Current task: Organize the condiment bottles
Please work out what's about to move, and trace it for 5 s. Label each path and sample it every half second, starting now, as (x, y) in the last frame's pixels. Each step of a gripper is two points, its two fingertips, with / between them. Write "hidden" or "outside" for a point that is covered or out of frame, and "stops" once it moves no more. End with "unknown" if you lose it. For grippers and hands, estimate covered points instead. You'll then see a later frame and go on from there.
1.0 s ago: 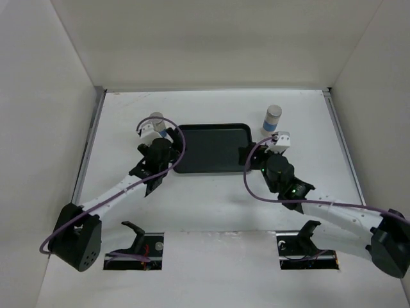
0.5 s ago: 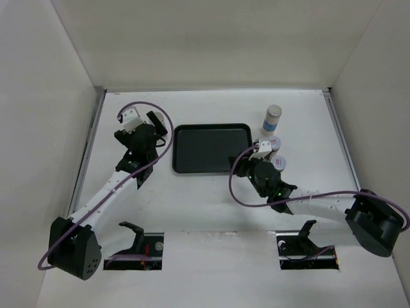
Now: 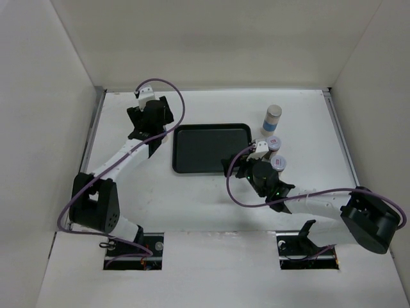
tall blue-label bottle: (159, 126) hidden hidden (191, 130) stops
short reddish-brown jar: (276, 167) (276, 167) (276, 167) (276, 167) hidden hidden (276, 167) (272, 164) (253, 154) (214, 134) (214, 134)
robot's left gripper: (143, 119)/(162, 112) (149, 124)/(163, 120) (160, 112)/(172, 109) (183, 122)/(195, 121) (185, 122)/(200, 121) (174, 125)/(181, 123) (174, 157)/(178, 156) (173, 155)/(178, 153) (171, 157)/(176, 154) stops
robot's right gripper: (223, 159)/(241, 156) (222, 160)/(240, 156) (225, 156)/(243, 153) (231, 151)/(249, 150) (235, 148)/(253, 148) (257, 146)/(260, 146) (272, 155)/(294, 161) (270, 160)/(286, 164) (246, 144)/(262, 145) (209, 131)/(224, 130) (228, 127)/(249, 128)

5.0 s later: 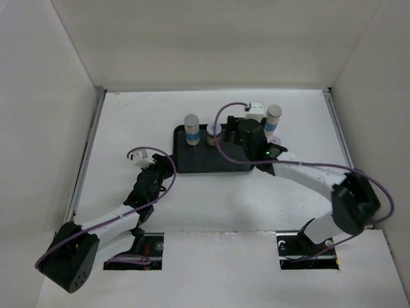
tall blue-label bottle: (272, 120) (272, 120) (272, 120) (272, 120) (272, 120) (272, 120) (272, 120) (277, 127) (247, 145) (244, 150) (244, 150)
short dark jar: (272, 147) (272, 147) hidden hidden (240, 133) stops
robot's left gripper: (170, 157)/(174, 154) (170, 157)/(175, 155) (170, 158)/(176, 155) (170, 158)/(175, 155) (170, 158)/(176, 155) (170, 158)/(176, 155) (170, 159)/(176, 156) (170, 159)/(177, 155) (167, 159)/(178, 153) (167, 161)/(182, 153) (175, 159)/(192, 152)
robot's right gripper: (228, 127)/(249, 128) (265, 143)/(286, 149) (264, 140)/(280, 144) (239, 126)/(254, 127) (233, 120)/(253, 121) (268, 104)/(289, 109) (268, 109)/(283, 112) (275, 113)/(291, 116) (243, 136)/(258, 135) (234, 139)/(256, 138) (271, 124)/(293, 132)

